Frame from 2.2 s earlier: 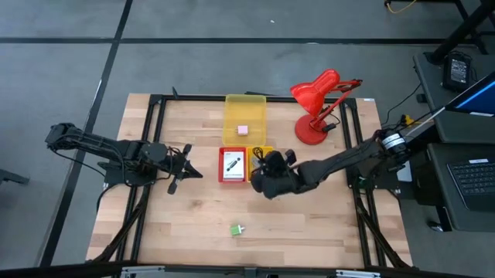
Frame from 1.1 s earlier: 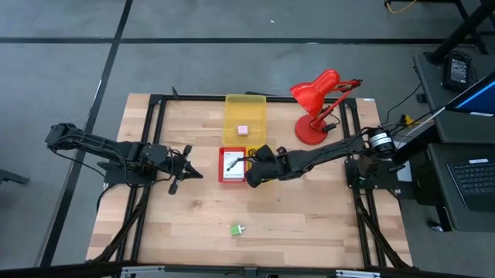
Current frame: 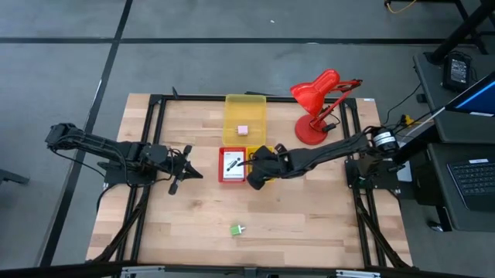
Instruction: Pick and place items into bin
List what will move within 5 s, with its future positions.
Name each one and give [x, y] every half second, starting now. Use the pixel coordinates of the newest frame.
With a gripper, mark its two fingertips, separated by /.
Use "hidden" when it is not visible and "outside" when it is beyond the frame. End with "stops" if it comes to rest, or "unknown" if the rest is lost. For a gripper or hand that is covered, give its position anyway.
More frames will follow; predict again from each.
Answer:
robot's left gripper: [203, 178]/[203, 178] [204, 178]/[204, 178] [203, 180]/[203, 180] [209, 188]/[209, 188] [223, 208]/[223, 208] [233, 223]/[233, 223] [233, 225]/[233, 227] [234, 221]/[233, 231] [236, 215]/[237, 227] [236, 220]/[237, 232] [237, 223]/[238, 235]
robot's right gripper: [255, 166]/[259, 161] [258, 164]/[258, 164] [253, 168]/[253, 168] [256, 170]/[256, 170] [257, 174]/[257, 174] [259, 182]/[259, 182] [261, 188]/[261, 188] stops

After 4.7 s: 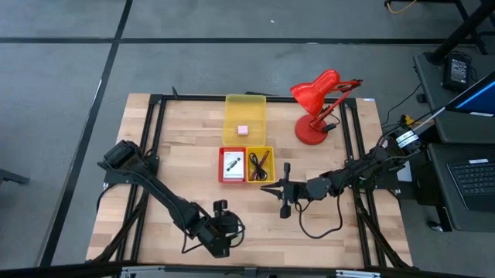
green plug adapter: hidden hidden hidden hidden hidden hidden [228, 200] [227, 187] [232, 164] [234, 137] hidden
robot's left gripper: [237, 223]/[237, 235] [237, 225]/[238, 237] [235, 227]/[236, 238] [236, 224]/[237, 235] [232, 226]/[232, 234] [234, 215]/[232, 223] [230, 196]/[228, 204] [228, 188]/[226, 196] [237, 160]/[236, 167] [236, 134]/[237, 141] [231, 119]/[233, 125]
robot's right gripper: [261, 188]/[261, 188] [261, 188]/[261, 188] [261, 188]/[261, 188] [261, 188]/[261, 188] [261, 188]/[261, 188] [261, 188]/[261, 188] [261, 188]/[261, 188] [261, 185]/[261, 185] [259, 176]/[259, 176] [257, 159]/[257, 159] [258, 152]/[258, 152]

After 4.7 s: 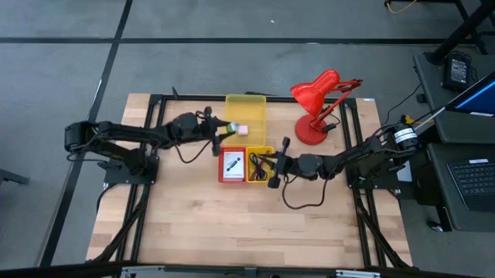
robot's left gripper: [234, 125]/[235, 132] [235, 118]/[237, 124] [240, 119]/[241, 125] [241, 122]/[242, 128] [240, 120]/[242, 128] [240, 115]/[241, 120] [227, 113]/[227, 113] [209, 132]/[209, 132] [195, 133]/[195, 133] [194, 138]/[194, 138] [196, 145]/[196, 145]
robot's right gripper: [257, 155]/[258, 155] [258, 149]/[258, 149] [258, 147]/[258, 147] [258, 147]/[258, 147] [258, 148]/[258, 147] [258, 147]/[258, 146] [259, 147]/[259, 147] [256, 150]/[256, 150] [274, 141]/[274, 141] [289, 145]/[289, 145] [304, 154]/[304, 154]

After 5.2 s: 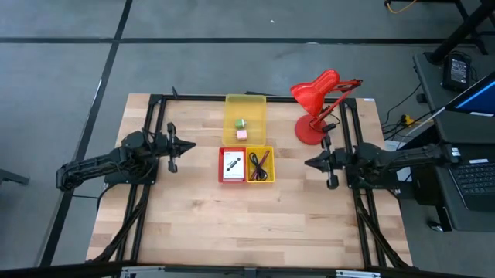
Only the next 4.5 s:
robot's right gripper: [305, 162]/[305, 162] [304, 164]/[304, 164] [304, 165]/[304, 165] [304, 165]/[304, 165] [311, 167]/[311, 167] stops

